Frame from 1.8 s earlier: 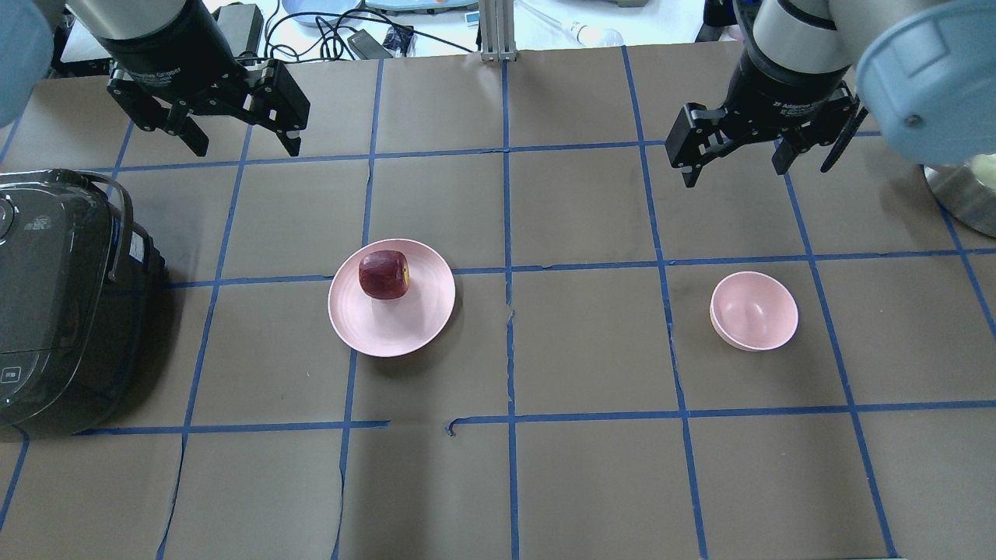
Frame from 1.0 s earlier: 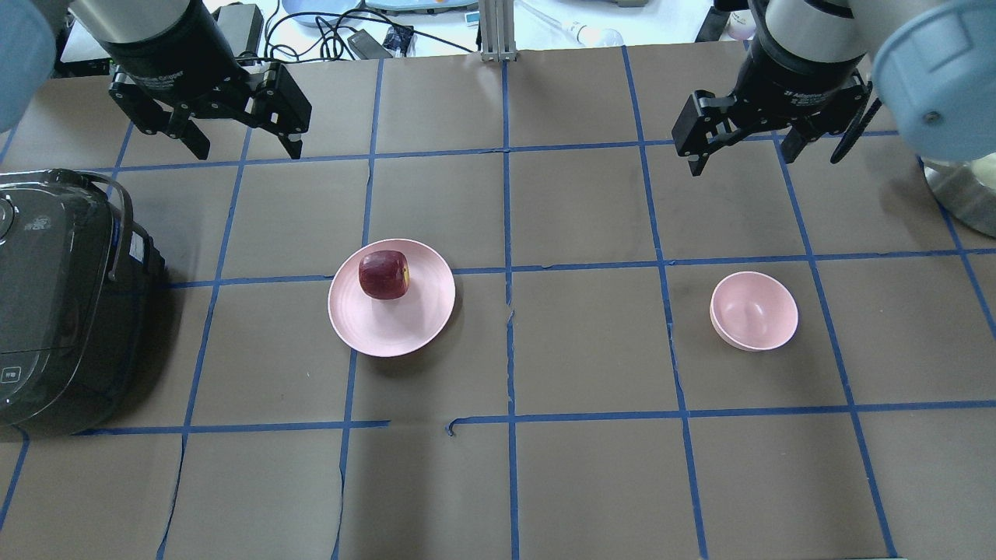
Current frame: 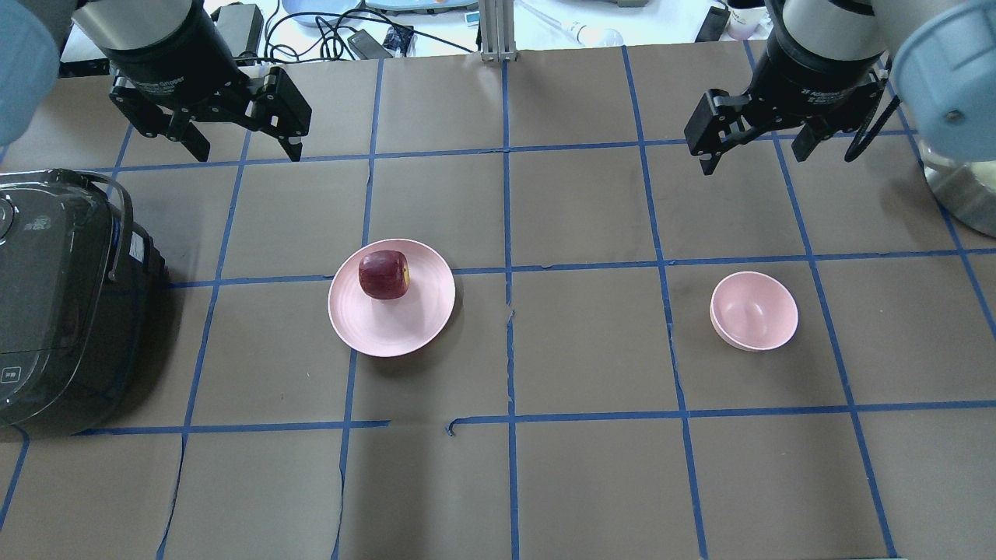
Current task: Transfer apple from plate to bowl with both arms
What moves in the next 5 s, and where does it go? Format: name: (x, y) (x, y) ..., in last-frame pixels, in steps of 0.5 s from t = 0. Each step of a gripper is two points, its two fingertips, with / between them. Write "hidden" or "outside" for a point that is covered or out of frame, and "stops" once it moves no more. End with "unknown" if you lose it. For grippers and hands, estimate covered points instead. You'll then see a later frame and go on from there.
robot's left gripper: (212, 156)/(296, 155) (207, 154)/(292, 152) (203, 158)/(289, 155) (202, 159)/(288, 155) (202, 158)/(288, 154) (220, 160)/(303, 155) (297, 198)/(369, 193) (344, 244)/(407, 240) (352, 259)/(411, 256) stops
robot's right gripper: (708, 167)/(793, 155) (708, 171)/(793, 160) (707, 182)/(792, 172) (704, 192)/(789, 182) (703, 190)/(788, 180) (710, 193)/(793, 183) (764, 193)/(843, 187) (797, 244)/(862, 237) (769, 284)/(825, 278) (749, 308)/(799, 303) (760, 314)/(782, 312)

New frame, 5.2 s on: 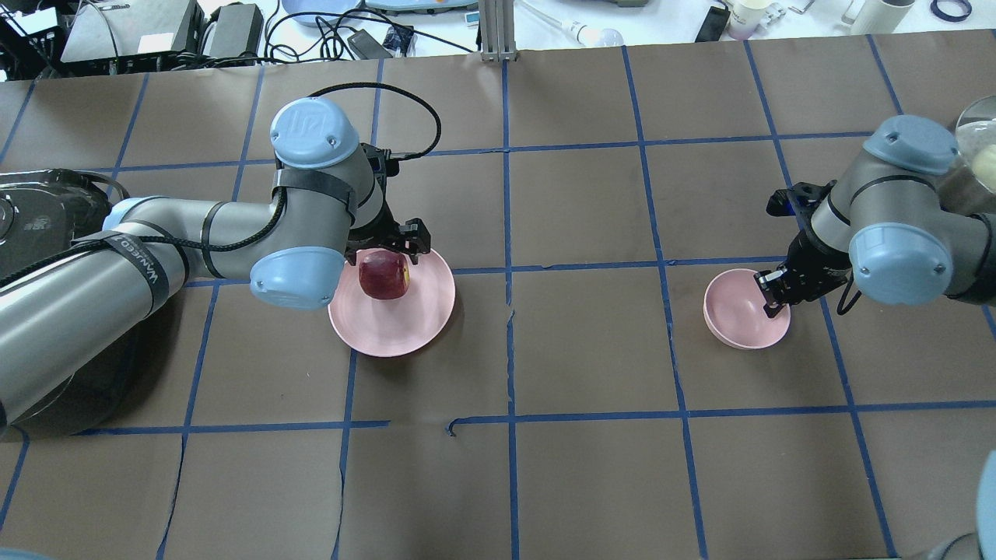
red apple: (384, 274) (384, 274) (384, 274) (387, 275) (391, 267) (417, 260) (459, 259) (514, 277) (556, 288) (578, 300) (587, 315)
small pink bowl: (747, 308) (715, 295) (644, 285) (589, 297) (582, 310) stops
robot's left gripper: (358, 260)/(414, 258) (356, 266)/(411, 264) (360, 273)/(413, 270) (370, 277)/(412, 274) (371, 268)/(414, 265) (397, 264)/(440, 259) (437, 260)/(481, 249) (494, 281)/(538, 266) (533, 289)/(579, 274) (553, 304)/(598, 293) (560, 315)/(605, 304)
robot's right gripper: (769, 311)/(775, 311) (764, 289)/(768, 289) (683, 288)/(686, 288) (617, 306)/(620, 306) (614, 317)/(618, 317) (613, 319)/(626, 319) (617, 276)/(672, 280) (692, 184)/(763, 189) (745, 148)/(821, 159) (753, 137)/(830, 148) (754, 138)/(831, 149)

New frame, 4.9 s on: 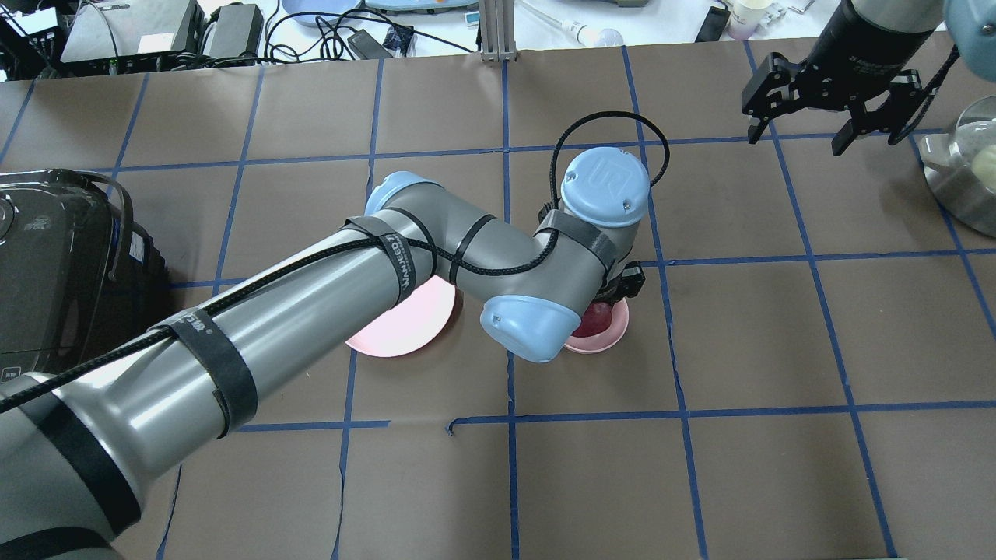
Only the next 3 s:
robot's left gripper: (560, 314)/(605, 304) (563, 311)/(609, 300) (556, 303)/(615, 289) (494, 268)/(557, 257) (360, 232)/(430, 228) (250, 176)/(328, 170) (244, 168)/(323, 161)
robot's right gripper: (754, 138)/(831, 149) (755, 138)/(833, 149) (758, 134)/(836, 145) (758, 133)/(837, 145) (760, 136)/(843, 144) (709, 144)/(793, 150) (676, 151)/(762, 153)

